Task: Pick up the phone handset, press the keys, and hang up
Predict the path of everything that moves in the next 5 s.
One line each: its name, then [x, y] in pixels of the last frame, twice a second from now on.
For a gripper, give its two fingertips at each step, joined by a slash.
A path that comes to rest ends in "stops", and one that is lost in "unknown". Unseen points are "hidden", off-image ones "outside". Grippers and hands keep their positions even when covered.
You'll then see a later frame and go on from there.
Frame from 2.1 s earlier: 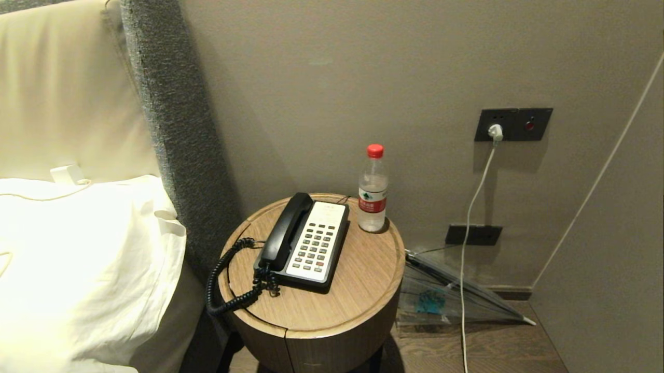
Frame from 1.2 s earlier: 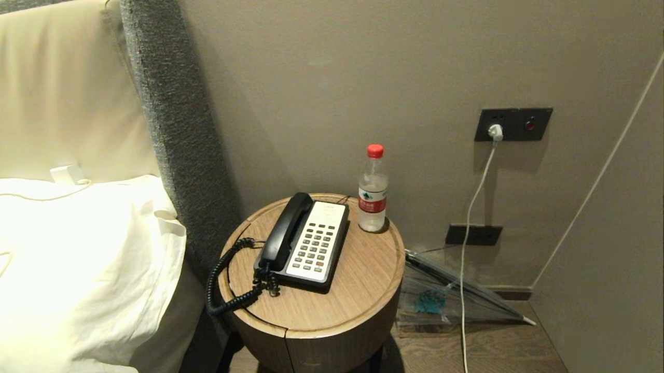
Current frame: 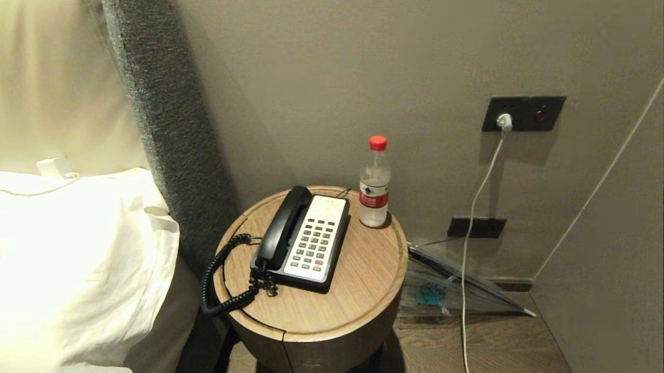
black phone handset: [282, 229] [276, 222] [269, 218] [262, 214] stops
left gripper: outside outside outside outside outside outside outside outside outside [78, 189]/[74, 195] [158, 175]/[154, 181]

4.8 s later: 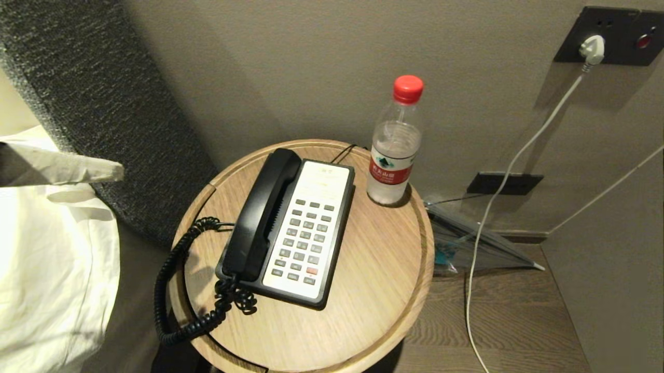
black phone handset: [262, 214] [262, 214] [262, 214] [262, 214] [262, 214] [262, 214] [262, 214] [262, 214] [262, 212] [255, 210] [238, 209]
left gripper: [122, 170]/[118, 176] [210, 183]/[204, 189] [251, 207]/[233, 207] [269, 224]/[234, 217] [280, 229]/[238, 220] [285, 231]/[241, 221] [285, 232]/[241, 222] [284, 233]/[242, 224] [273, 228]/[251, 223] [267, 222]/[245, 218] [255, 211]/[232, 210]

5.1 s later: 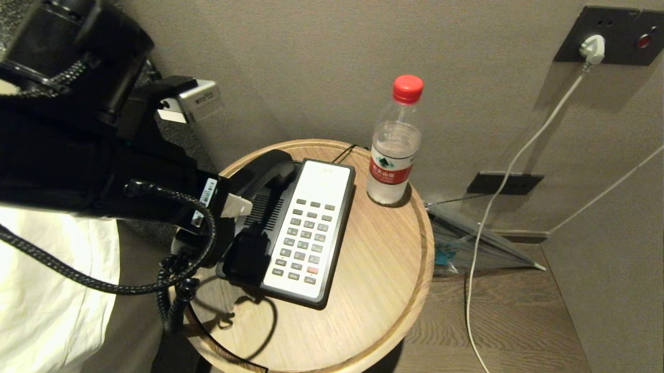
black phone handset: [231, 208] [187, 199] [135, 192] [78, 127] [53, 124] [39, 132] [28, 142] [23, 154] [19, 167] [19, 169] [24, 179]
left gripper: [251, 207]/[227, 207] [210, 193]/[189, 202] [164, 182]/[146, 201] [56, 103]/[74, 154] outside outside outside outside outside outside outside

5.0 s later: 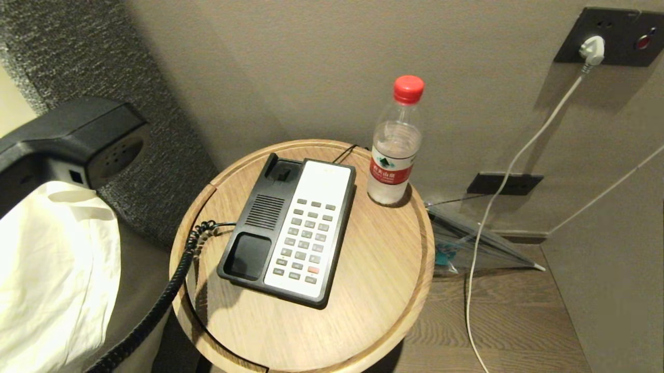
black phone handset: [24, 179] [26, 182] [36, 188] [44, 194] [49, 202] [50, 206] [50, 211] [54, 221] [57, 229] [58, 235] [58, 237]
right gripper: outside [634, 210]/[635, 216] [513, 171]/[515, 177] [425, 140]/[427, 147] [385, 159]/[387, 165] [357, 178]/[359, 184] [350, 195]/[352, 201] [342, 212]/[344, 217] [334, 223]/[336, 228] [326, 223]/[328, 228] [323, 226]/[325, 231]

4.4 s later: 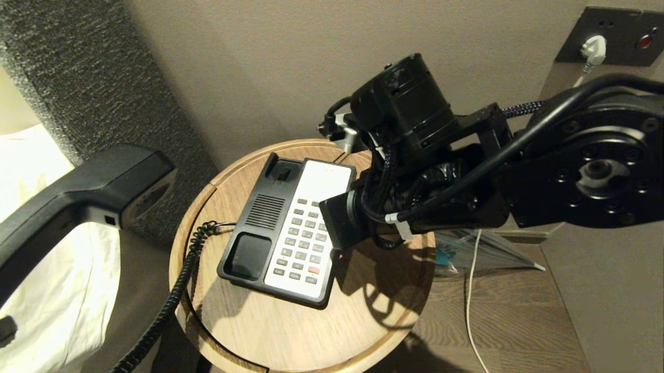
black phone handset: [58, 234] [58, 236] [58, 238] [58, 242] [57, 243] [55, 244] [52, 246] [52, 248] [51, 250] stops
right gripper: [327, 223]/[329, 228] [323, 226]/[325, 231] [320, 229]/[322, 233] [318, 231]/[320, 235] [318, 229]/[320, 233] [315, 219]/[317, 223] [311, 225]/[313, 229] [308, 233]/[310, 237] [304, 235]/[306, 239] [300, 236]/[302, 240] [297, 239]/[299, 243]

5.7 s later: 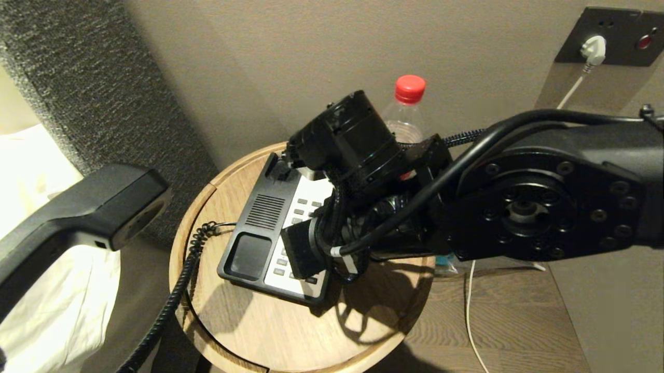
black phone handset: [49, 257] [49, 258] [47, 259] [44, 260] [42, 261] [40, 262] [39, 263] [39, 265] [41, 269] stops

